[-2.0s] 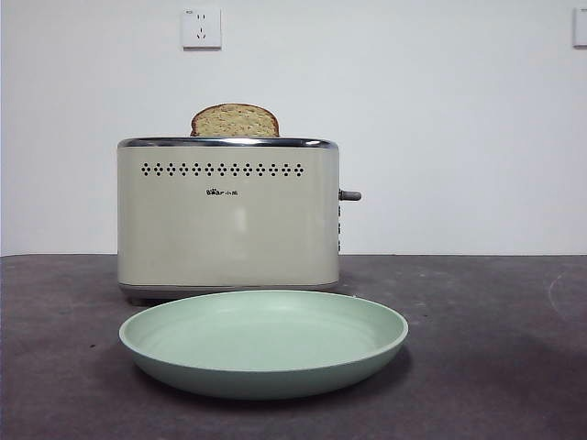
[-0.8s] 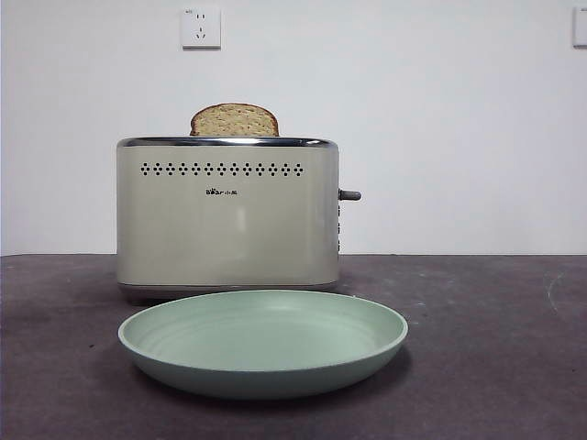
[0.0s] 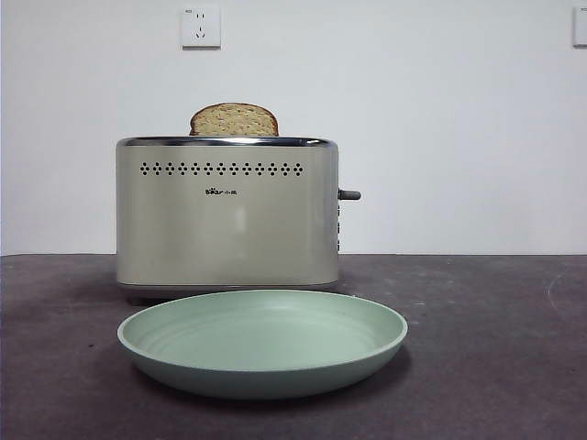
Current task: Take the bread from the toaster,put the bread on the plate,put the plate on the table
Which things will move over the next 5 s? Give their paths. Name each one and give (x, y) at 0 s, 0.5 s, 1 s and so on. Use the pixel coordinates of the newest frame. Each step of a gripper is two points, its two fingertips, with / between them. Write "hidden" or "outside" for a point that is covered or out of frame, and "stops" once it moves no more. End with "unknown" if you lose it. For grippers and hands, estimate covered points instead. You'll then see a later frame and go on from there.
slice of bread: (234, 148) (234, 148) (234, 148) (234, 148) (217, 26) hidden hidden (93, 5) (63, 2) (71, 2) (70, 2)
left gripper: outside (168, 32)/(200, 3) (207, 95)/(233, 86) (230, 127)/(239, 127) outside outside outside outside outside outside outside
right gripper: outside outside outside outside outside (479, 15)/(526, 38) (445, 69)/(494, 111) (396, 161)/(447, 197) (359, 247)/(413, 277) (340, 277)/(395, 305) (340, 293)/(393, 316)

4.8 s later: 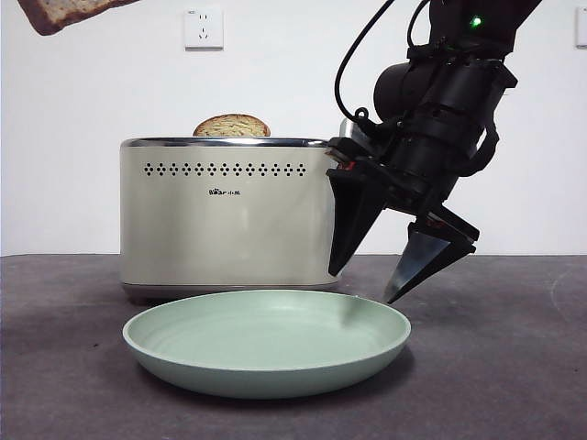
slice of bread: (70, 2) (71, 2) (81, 2) (160, 25) (252, 79) (289, 126) (353, 180) (401, 247) (406, 303) (389, 328) (389, 328)
light green plate: (263, 344) (263, 344) (262, 339) (265, 240) (279, 160) (295, 157) (357, 187) (407, 250) (413, 308) (396, 335) (396, 335)
left gripper: outside outside outside outside (220, 62)/(236, 43) (220, 107)/(257, 75) (191, 36)/(237, 26) outside outside outside outside
right gripper: (333, 275)/(387, 302) (349, 315)/(401, 334) (365, 316)/(386, 320) (372, 231)/(383, 232) (391, 159)/(401, 162) (405, 150)/(415, 152) (455, 168)/(464, 169) (497, 228)/(506, 231) (501, 293)/(511, 295) (477, 316)/(504, 326) (463, 216)/(522, 245)

